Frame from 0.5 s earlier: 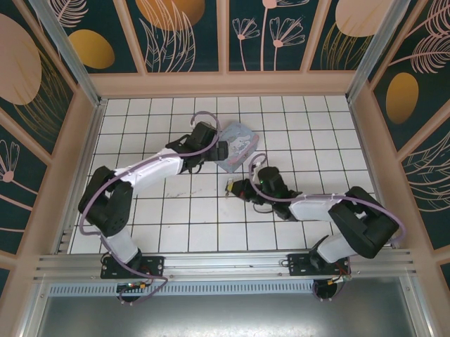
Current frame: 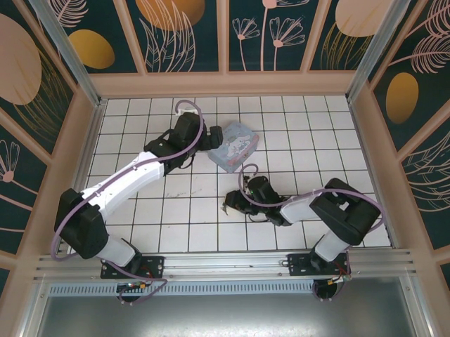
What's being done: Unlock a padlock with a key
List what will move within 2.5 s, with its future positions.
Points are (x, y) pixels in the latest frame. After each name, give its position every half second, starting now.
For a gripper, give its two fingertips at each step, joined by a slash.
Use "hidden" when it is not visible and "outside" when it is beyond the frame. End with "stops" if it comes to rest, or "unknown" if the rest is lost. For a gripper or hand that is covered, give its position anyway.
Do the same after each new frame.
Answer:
robot's left gripper: (191, 132)/(216, 128) (178, 129)/(204, 123) (134, 130)/(163, 121) (101, 142)/(128, 130) (114, 161)/(139, 152) (116, 156)/(141, 150)
robot's right gripper: (223, 197)/(228, 199) (246, 171)/(257, 176) (315, 125)/(338, 138) (318, 143)/(342, 155) (319, 155)/(343, 164) (308, 146)/(333, 149)

